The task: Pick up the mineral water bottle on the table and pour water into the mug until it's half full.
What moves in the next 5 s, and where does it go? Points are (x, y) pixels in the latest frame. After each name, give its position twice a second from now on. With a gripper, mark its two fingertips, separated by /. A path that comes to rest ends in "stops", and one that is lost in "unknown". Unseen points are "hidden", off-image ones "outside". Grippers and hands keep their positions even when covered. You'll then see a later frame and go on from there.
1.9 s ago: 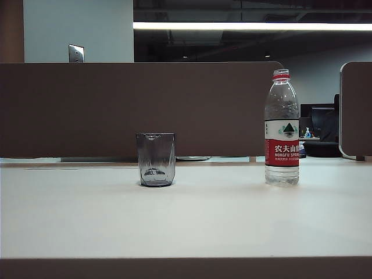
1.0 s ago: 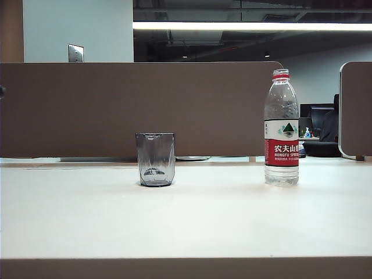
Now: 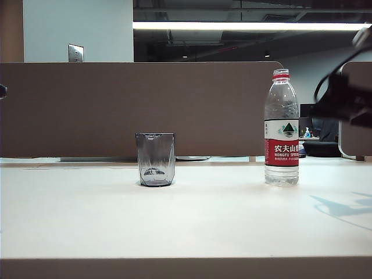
clear water bottle with red and white label: (282, 129) (282, 129) (282, 129) (282, 129) (282, 129) (282, 129) (282, 129) (276, 128) (249, 128) (222, 130) (212, 132)
robot's left gripper: (3, 91)/(3, 91) (3, 91)/(3, 91) (3, 91)/(3, 91) (3, 91)/(3, 91) (3, 91)/(3, 91) (3, 91)/(3, 91) (3, 91)/(3, 91) (2, 91)/(2, 91) outside stops
robot's right gripper: (312, 117)/(353, 124) (286, 136)/(322, 138) (276, 137)/(309, 137) (260, 137)/(291, 137) (260, 138)/(291, 139) (263, 139)/(288, 140) (264, 139)/(287, 140) (261, 139)/(283, 138) (236, 141)/(256, 133) (208, 148)/(224, 133) (208, 148)/(222, 130)

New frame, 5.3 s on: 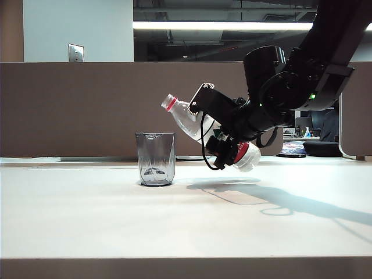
clear water bottle with red and white label: (212, 133) (212, 131) (212, 129) (213, 127) (213, 124) (213, 121) stops
robot's right gripper: (210, 151)/(221, 130) (217, 152)/(225, 128) (218, 143)/(223, 119) (217, 142)/(219, 117) (217, 138)/(217, 113) (219, 134)/(217, 109) stops

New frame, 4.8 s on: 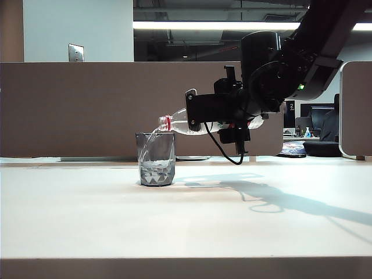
clear water bottle with red and white label: (213, 120) (213, 120) (213, 120) (213, 119) (211, 117) (218, 118) (246, 125) (247, 128) stops
robot's right gripper: (220, 132)/(217, 107) (220, 132)/(217, 107) (220, 131)/(217, 106) (219, 131)/(217, 106) (216, 131)/(219, 109) (215, 133)/(228, 116) (233, 136)/(254, 136) (230, 140)/(256, 141) (237, 146)/(273, 148) (277, 93)/(319, 105) (331, 48)/(332, 48)

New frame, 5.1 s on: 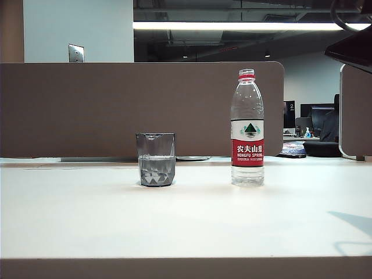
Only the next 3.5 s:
robot's right gripper: (330, 51)/(331, 51) (330, 53)/(331, 53) (339, 40)/(340, 40) outside outside outside outside outside

